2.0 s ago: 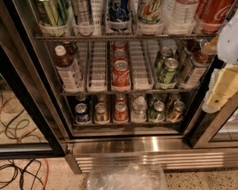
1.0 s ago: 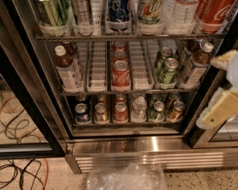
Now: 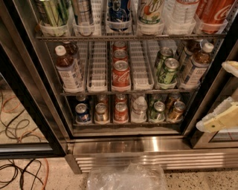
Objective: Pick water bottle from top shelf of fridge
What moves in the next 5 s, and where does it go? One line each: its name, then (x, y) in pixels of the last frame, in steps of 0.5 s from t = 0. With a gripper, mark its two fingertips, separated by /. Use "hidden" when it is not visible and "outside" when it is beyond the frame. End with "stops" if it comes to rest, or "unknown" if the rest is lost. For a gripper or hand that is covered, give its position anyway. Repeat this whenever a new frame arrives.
robot gripper with yellow fingers: (198, 127)/(223, 65) (186, 105)/(222, 52) (172, 70)/(223, 27) (166, 67)/(219, 27) (160, 65)/(215, 27) (154, 73)/(212, 44) (150, 68)/(208, 43) (153, 67)/(214, 47) (154, 67)/(214, 52) (153, 69)/(211, 56) (152, 71)/(208, 60)

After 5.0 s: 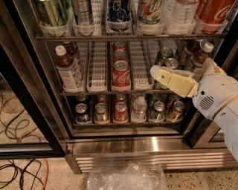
robot gripper with yellow fingers: (152, 71)/(208, 60) (154, 72)/(209, 62) (157, 76)/(214, 68) (141, 80)/(204, 60) (139, 81)/(204, 57) (143, 81)/(209, 58) (141, 81)/(209, 55) (150, 75)/(223, 51) (152, 65)/(223, 50) stops

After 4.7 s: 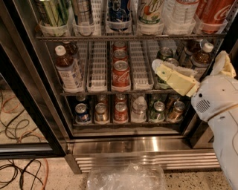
robot gripper with yellow fingers: (154, 63)/(223, 53) (152, 66)/(224, 50) (150, 68)/(225, 48) (145, 67)/(221, 46) (135, 59)/(209, 46) (128, 52)/(197, 42) (128, 50)/(199, 39) (135, 42)/(205, 34) (138, 37)/(208, 30) (142, 31)/(214, 20) (145, 26)/(219, 13)

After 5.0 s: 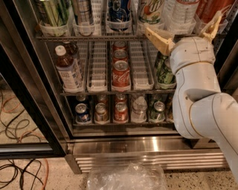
robot gripper with yellow fingers: (145, 26)/(219, 13) (152, 21)/(211, 11) (162, 16)/(200, 10) (165, 14)/(196, 9) (163, 15)/(198, 9) (165, 13)/(196, 8) (165, 10)/(198, 5) (164, 8)/(200, 3) (165, 6)/(201, 1) (166, 3)/(201, 0) (167, 1)/(202, 0)

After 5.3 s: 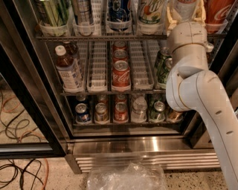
clear plastic water bottle: (185, 7) (185, 7) (185, 7) (186, 6) (188, 3) (189, 2) (188, 5) (188, 4) (187, 2) (188, 1) (190, 1)
clear water bottle with red-edged label: (172, 4) (172, 4) (172, 4) (172, 5) (173, 5) (174, 5) (175, 6) (175, 6) stops
robot gripper with yellow fingers: (171, 0)/(198, 0) (172, 0)/(198, 0) (173, 0)/(198, 0) (173, 0)/(198, 0) (175, 0)/(200, 0) (175, 0)/(202, 0) (175, 0)/(202, 0) (175, 0)/(201, 0) (174, 0)/(200, 0) (175, 0)/(201, 0) (176, 0)/(204, 0)

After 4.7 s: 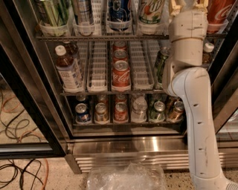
clear plastic water bottle: (188, 1) (192, 1) (195, 1) (196, 2) (198, 3) (197, 10) (196, 17) (198, 26) (201, 30) (202, 35) (190, 56)
clear water bottle with red-edged label: (176, 6) (177, 7) (178, 7) (181, 9) stops
robot gripper with yellow fingers: (175, 0)/(201, 0) (177, 0)/(205, 0) (179, 0)/(208, 0) (178, 0)/(209, 0) (180, 0)/(211, 0) (178, 14)/(211, 11) (176, 27)/(212, 21) (178, 41)/(214, 33) (181, 46)/(217, 38) (182, 51)/(218, 43) (174, 73)/(206, 60)

